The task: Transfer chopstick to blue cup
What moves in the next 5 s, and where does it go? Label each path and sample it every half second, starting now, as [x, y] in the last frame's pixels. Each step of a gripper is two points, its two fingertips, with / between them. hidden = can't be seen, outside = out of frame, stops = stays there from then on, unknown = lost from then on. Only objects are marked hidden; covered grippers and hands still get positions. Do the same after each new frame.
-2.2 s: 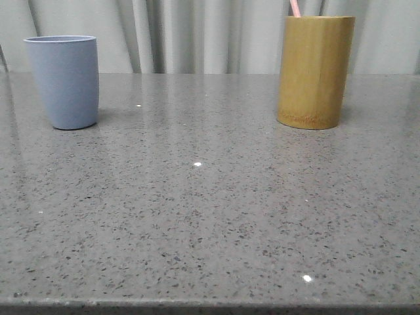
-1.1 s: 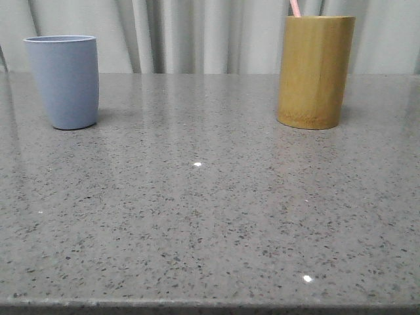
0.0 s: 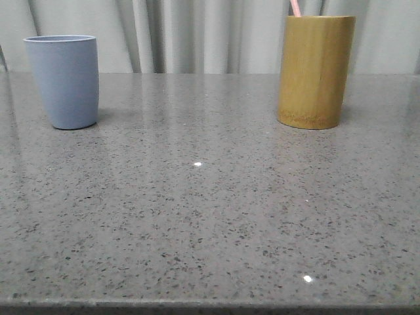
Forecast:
blue cup: [66, 81] [66, 81] [66, 81] [66, 81] [66, 81] [66, 81] [66, 81] [69, 74] [72, 68] [133, 56] [170, 66]
left gripper: outside outside outside outside outside outside [24, 46]/[62, 40] [28, 45]/[52, 40] [32, 44]/[43, 41] [96, 34]/[104, 31] [137, 48]/[146, 45]

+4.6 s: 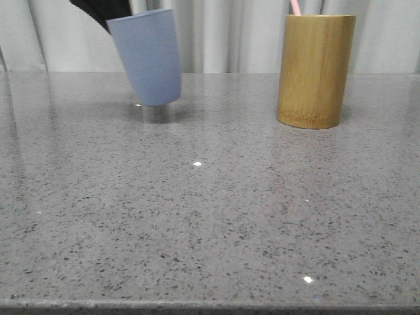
blue cup: [149, 56] [175, 68] [194, 76] [198, 77] stops
left gripper: [114, 35]/[122, 31] [143, 51]/[152, 48] [160, 57]/[177, 53] [159, 35]/[185, 29] [158, 9]/[182, 5] outside outside outside outside outside outside

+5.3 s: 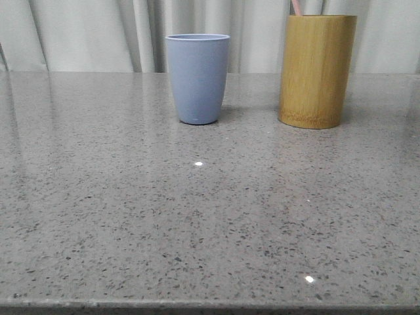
pink chopstick: [298, 15] [302, 10] hidden hidden hidden [196, 19] [187, 22] [178, 24] stops

